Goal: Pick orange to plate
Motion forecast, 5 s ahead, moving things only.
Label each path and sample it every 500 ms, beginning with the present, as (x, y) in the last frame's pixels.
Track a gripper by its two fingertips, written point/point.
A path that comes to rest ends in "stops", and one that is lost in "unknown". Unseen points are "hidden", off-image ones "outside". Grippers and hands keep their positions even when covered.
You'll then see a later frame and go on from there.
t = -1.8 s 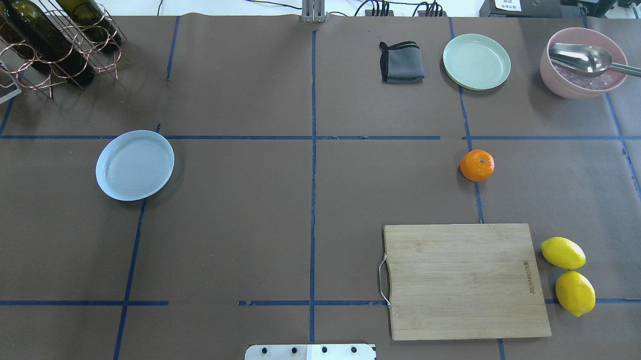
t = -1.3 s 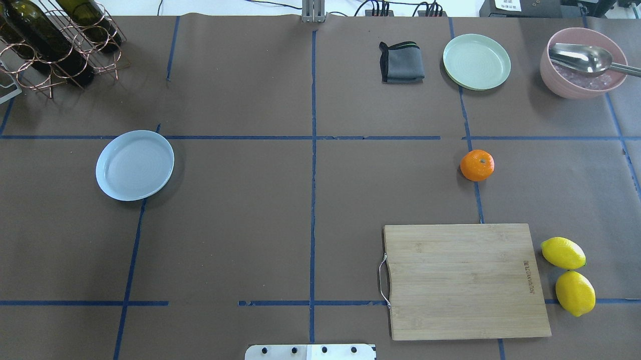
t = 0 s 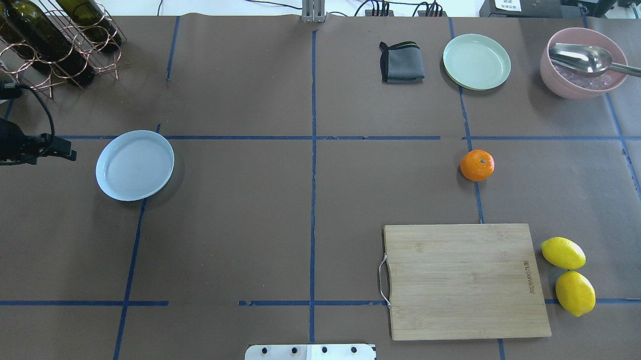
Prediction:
light blue plate: (135, 165) (135, 165) (135, 165) (135, 165) (135, 165) (135, 165) (137, 163) (145, 152) (179, 132) (241, 129) (305, 153)
robot's left gripper: (34, 159)/(72, 156) (65, 159)/(100, 156) (75, 162)/(107, 161) (83, 168)/(112, 167) (88, 169)/(111, 169) (96, 169)/(106, 169) (104, 168)/(105, 168) (102, 154)/(104, 154) (129, 126)/(131, 126) (212, 144)/(213, 144) (272, 172)/(272, 171)

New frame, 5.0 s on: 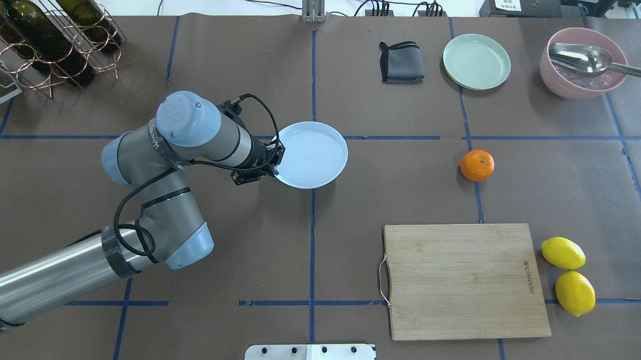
orange: (477, 165) (477, 165) (477, 165) (477, 165) (477, 165) (477, 165) (477, 165) (477, 165) (477, 165) (475, 165) (445, 158)
robot's left gripper: (273, 173)/(274, 172) (280, 180)/(281, 179) (262, 178)/(282, 165) (231, 163)/(267, 147) (190, 145)/(231, 134) (144, 116)/(189, 106) (134, 113)/(180, 105) stops
robot's right gripper: outside outside outside outside (546, 122)/(584, 122) (487, 153)/(523, 152) (465, 158)/(499, 155) (462, 160)/(497, 158) (457, 164)/(491, 161) (457, 168)/(491, 164) (457, 164)/(484, 162)

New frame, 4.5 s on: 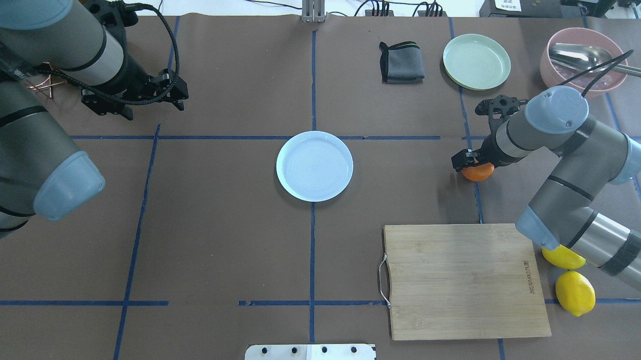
orange: (477, 165) (446, 158) (416, 152) (385, 146) (348, 157) (318, 167) stops
robot's left gripper: (134, 115)/(180, 107) (133, 114)/(180, 106) (118, 114)/(165, 111) (72, 106)/(120, 110) outside/(44, 107) outside/(13, 107) outside/(10, 111) outside/(8, 111) outside outside outside
robot's right gripper: (457, 168)/(491, 164) (458, 165)/(484, 162) (431, 144)/(459, 142) (370, 143)/(400, 145) (315, 157)/(344, 160) (305, 166)/(333, 168) (300, 166)/(328, 167) (293, 156)/(329, 157) (322, 130)/(361, 132) (417, 101)/(460, 97) (518, 93)/(558, 84)

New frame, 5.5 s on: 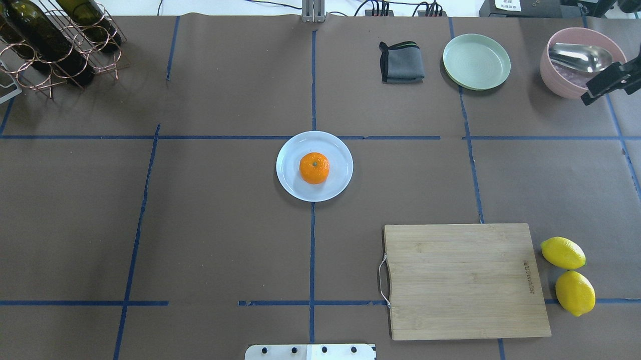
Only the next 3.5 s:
robot's right gripper: (586, 101)/(625, 91) outside outside outside outside stops

